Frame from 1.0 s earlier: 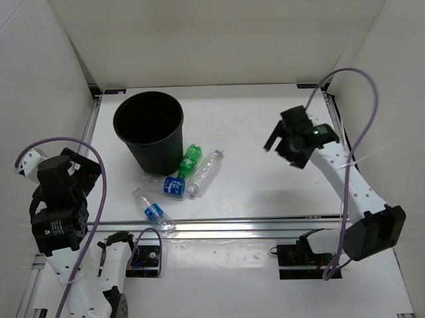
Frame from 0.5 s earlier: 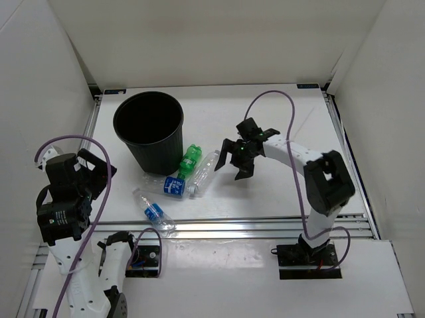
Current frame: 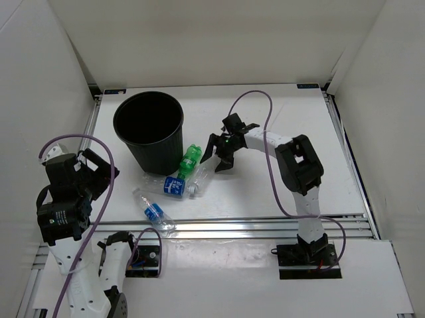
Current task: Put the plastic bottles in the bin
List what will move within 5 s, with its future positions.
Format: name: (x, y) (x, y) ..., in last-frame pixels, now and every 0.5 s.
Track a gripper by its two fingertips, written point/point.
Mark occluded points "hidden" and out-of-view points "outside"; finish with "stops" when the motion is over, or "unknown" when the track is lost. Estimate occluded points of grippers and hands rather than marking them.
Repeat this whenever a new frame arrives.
clear unlabelled bottle: (204, 173) (223, 150) (167, 102) (139, 124) (160, 138) stops
slim bottle with light blue label: (154, 212) (154, 212) (154, 212) (154, 212) (154, 212) (153, 211) (153, 211) (146, 186) (111, 96) (150, 120) (155, 133)
robot's left gripper: (94, 188)/(114, 167) (96, 195)/(114, 173) (113, 197)/(129, 176) (129, 211)/(142, 190) (142, 217)/(150, 195) (137, 221)/(149, 200) (143, 215)/(154, 196) (143, 192)/(149, 180) (98, 87)/(106, 73) (117, 84)/(139, 66) (94, 158)/(111, 137)
robot's right gripper: (201, 163)/(215, 171) (221, 143)/(231, 149) (161, 84)/(172, 84) (152, 91)/(175, 79) (196, 108)/(215, 94) (207, 116)/(224, 108) (210, 118)/(225, 113) (219, 119)/(233, 117) (219, 125)/(232, 127) (224, 136)/(239, 145) (212, 142)/(227, 155)

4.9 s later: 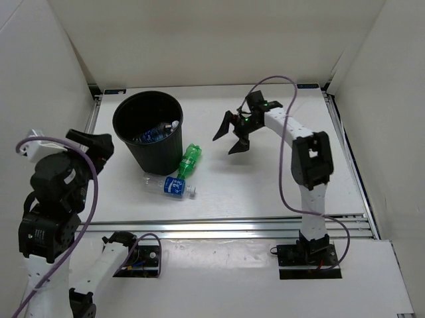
green bottle: (189, 162) (189, 162) (189, 163) (216, 168) (187, 89) hidden hidden hidden hidden hidden hidden
wide bottle with dark blue label: (169, 185) (169, 185) (168, 187) (167, 189) (169, 185) (169, 187) (169, 189) (168, 187) (165, 184) (137, 126) (136, 98)
robot's left gripper: (91, 155)/(108, 133) (108, 181)/(126, 160) (126, 201)/(142, 181) (143, 204)/(156, 185) (153, 206)/(165, 187) (155, 201)/(166, 182) (156, 203)/(165, 182) (159, 206)/(162, 185) (159, 192)/(157, 181) (103, 85)/(105, 71) (112, 95)/(134, 77)
robot's right gripper: (213, 141)/(228, 153) (199, 150)/(212, 161) (184, 153)/(192, 161) (221, 156)/(231, 166) (181, 80)/(188, 80) (152, 104)/(169, 98) (209, 103)/(224, 91) (208, 122)/(224, 115) (211, 124)/(227, 118) (220, 127)/(237, 123) (237, 130)/(256, 127)

